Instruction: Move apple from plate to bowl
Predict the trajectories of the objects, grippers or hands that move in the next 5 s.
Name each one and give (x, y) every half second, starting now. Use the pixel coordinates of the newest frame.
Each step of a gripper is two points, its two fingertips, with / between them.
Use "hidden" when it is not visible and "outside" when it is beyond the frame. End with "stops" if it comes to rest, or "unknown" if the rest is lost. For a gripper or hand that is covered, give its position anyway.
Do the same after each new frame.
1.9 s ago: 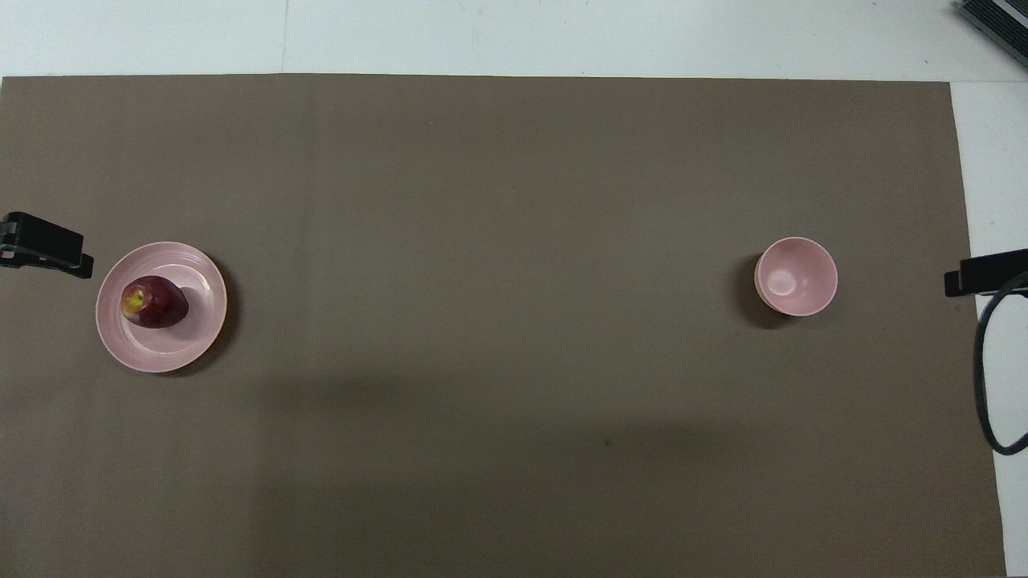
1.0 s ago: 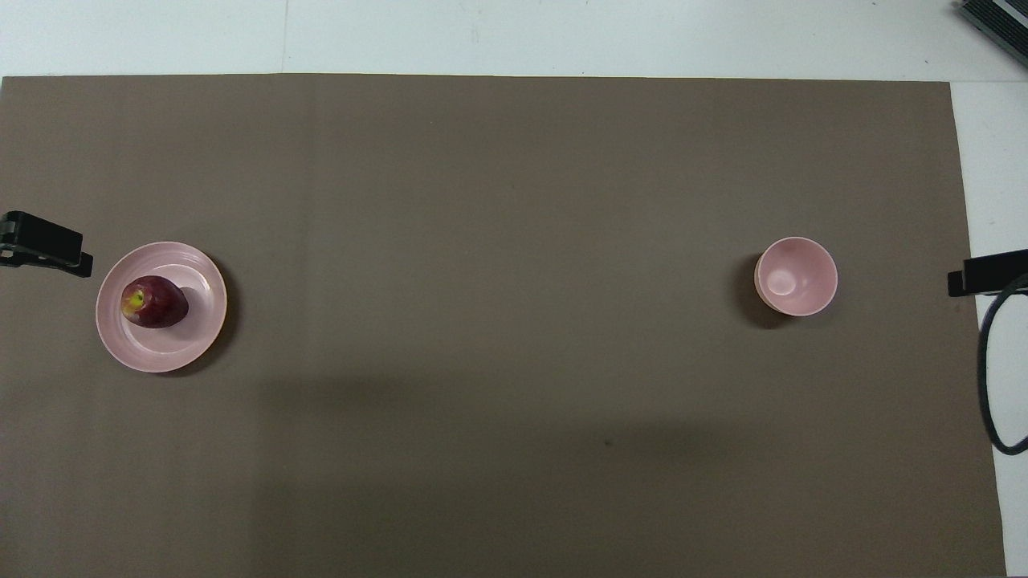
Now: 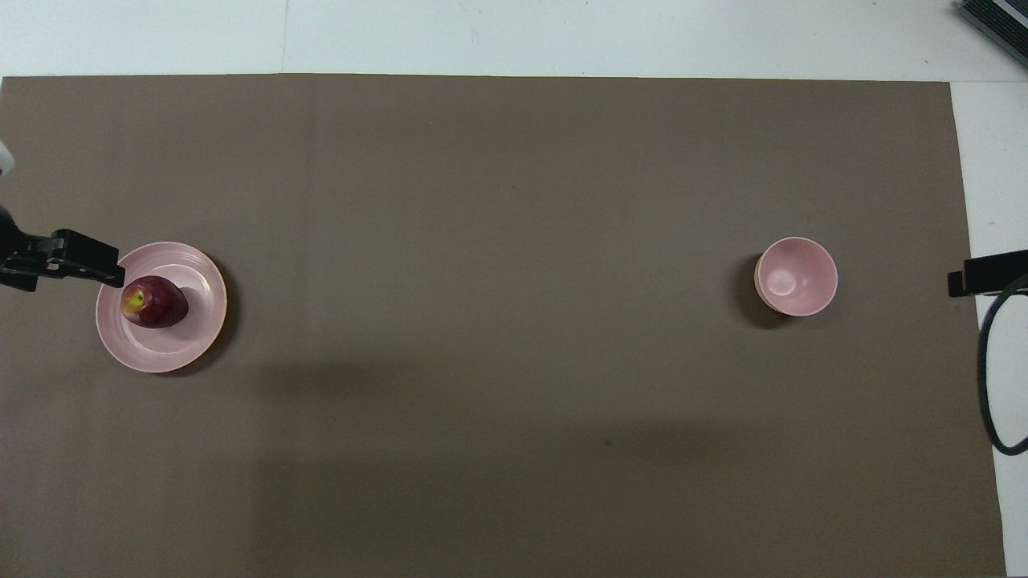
dark red apple: (154, 302) (154, 302) (154, 302) (154, 302) (154, 302) (154, 302) (154, 302) (154, 302) (148, 296) (145, 277) (200, 268)
robot's left gripper: (116, 277)/(33, 281) (125, 282)/(50, 282) (132, 294)/(64, 291) (160, 300)/(99, 297) (175, 302)/(116, 299) (177, 301)/(118, 298) (182, 303)/(124, 300) (187, 305)/(131, 302) (182, 303)/(136, 300) (170, 278)/(121, 278) (233, 263)/(180, 272)
robot's right gripper: outside/(957, 285) outside/(957, 285) outside/(957, 285) outside/(957, 285) outside/(957, 285) outside/(957, 285) outside/(957, 285) outside/(957, 285) outside/(953, 285) outside/(949, 291) (923, 311)/(849, 307)

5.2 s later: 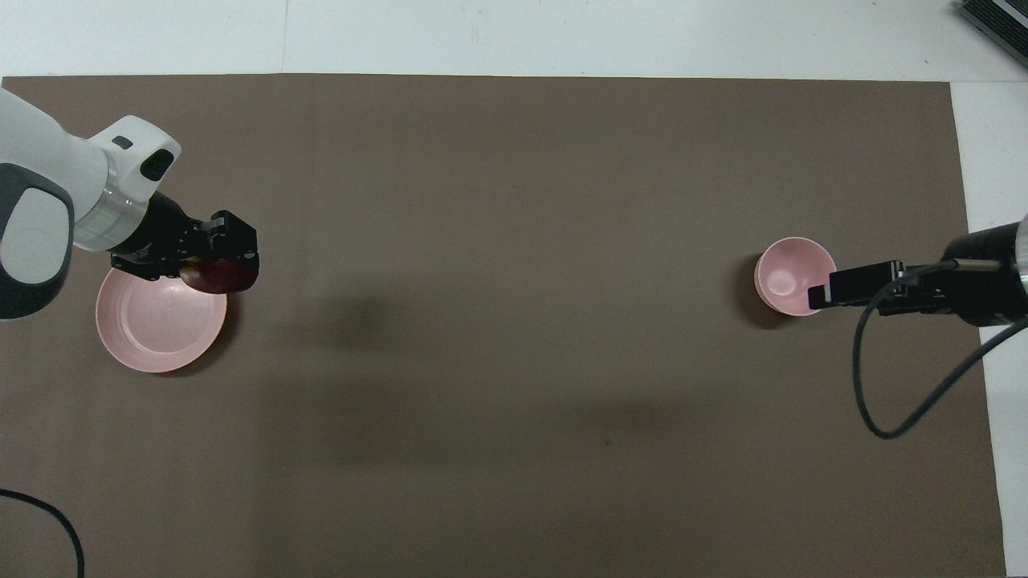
dark red apple: (218, 265) (235, 270) (252, 281) (288, 290) (382, 306) (461, 307) (523, 309) (574, 322) (604, 345) (614, 356) (615, 350)
robot's left gripper: (254, 261)/(204, 276) (262, 256)/(221, 285) (280, 264)/(246, 301) (316, 269)/(288, 312) (409, 282)/(385, 331) (487, 281)/(466, 337) (564, 278)/(548, 341) (608, 288)/(593, 353) (629, 312)/(612, 377) (638, 324)/(620, 389) (639, 317)/(623, 383)
robot's right gripper: (875, 305)/(810, 299) (770, 302)/(723, 289) (708, 312)/(676, 293) (658, 327)/(636, 309) (650, 344)/(633, 324) (639, 351)/(620, 332) (602, 346)/(580, 325) (601, 343)/(579, 322) (605, 341)/(583, 320) (608, 339)/(587, 318) (611, 348)/(592, 326)

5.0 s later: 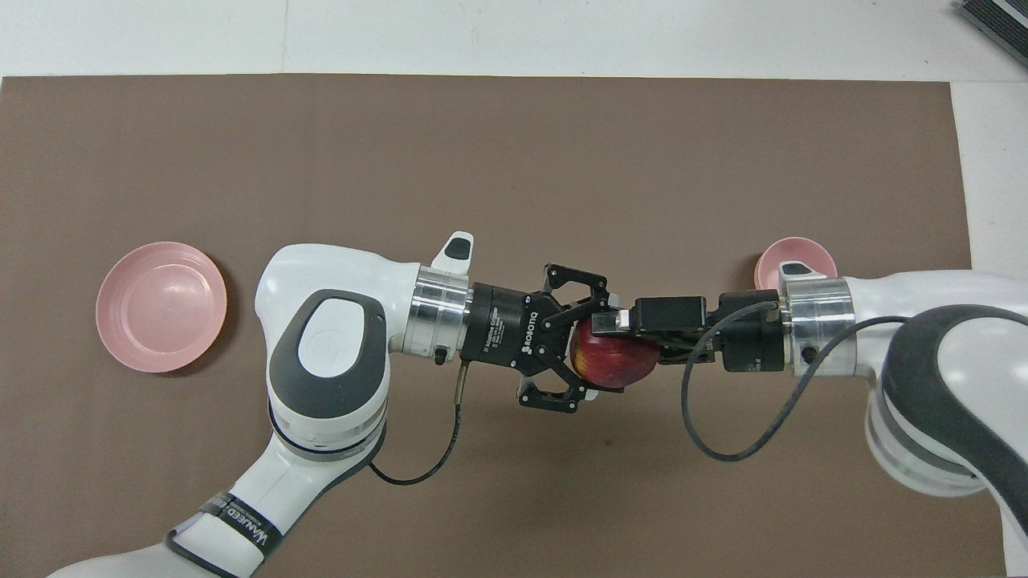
dark red apple: (615, 350) (617, 348) (619, 346) (657, 338) (751, 317) (798, 286) (814, 267) (800, 271) (796, 275) stops
robot's left gripper: (639, 317)/(623, 383) (639, 316)/(624, 382) (634, 300)/(617, 382) (569, 284)/(548, 360) (493, 303)/(454, 362) (433, 293)/(382, 342) (339, 270)/(278, 308) (222, 248)/(148, 260) (119, 239)/(37, 240) (99, 266)/(11, 266) (107, 294)/(20, 293)
robot's right gripper: (612, 348)/(592, 326) (610, 347)/(593, 327) (611, 346)/(594, 326) (651, 340)/(631, 322) (762, 315)/(724, 309) (823, 269)/(771, 276) (838, 251)/(785, 267) (824, 254)/(773, 269) (823, 261)/(773, 276) stops

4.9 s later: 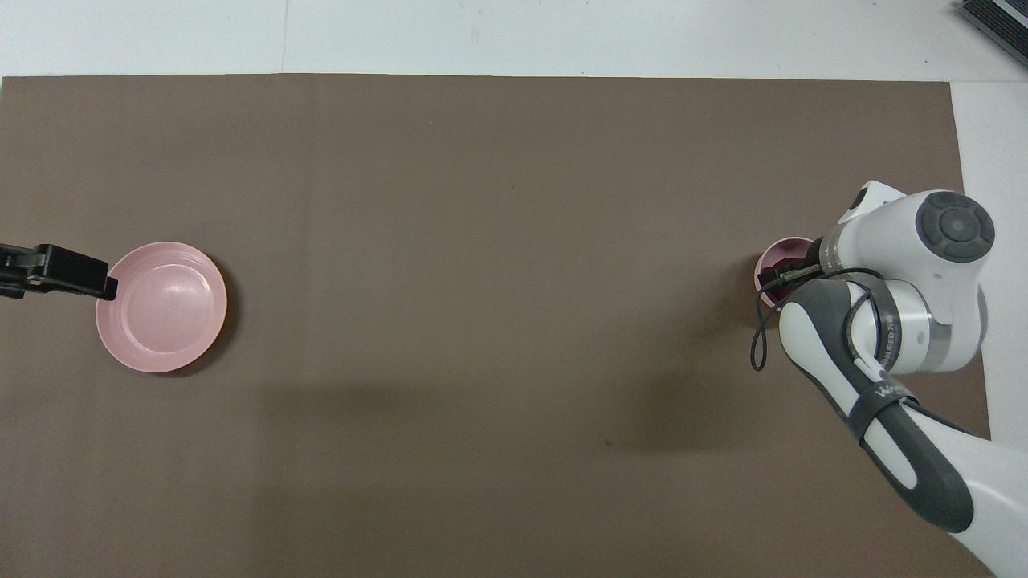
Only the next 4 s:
robot's right gripper: (824, 265)/(772, 280) (827, 263)/(771, 278) (867, 243)/(801, 252) (980, 264)/(893, 271) outside/(941, 284) outside/(935, 293) outside/(941, 297) outside/(947, 297) outside/(953, 297)

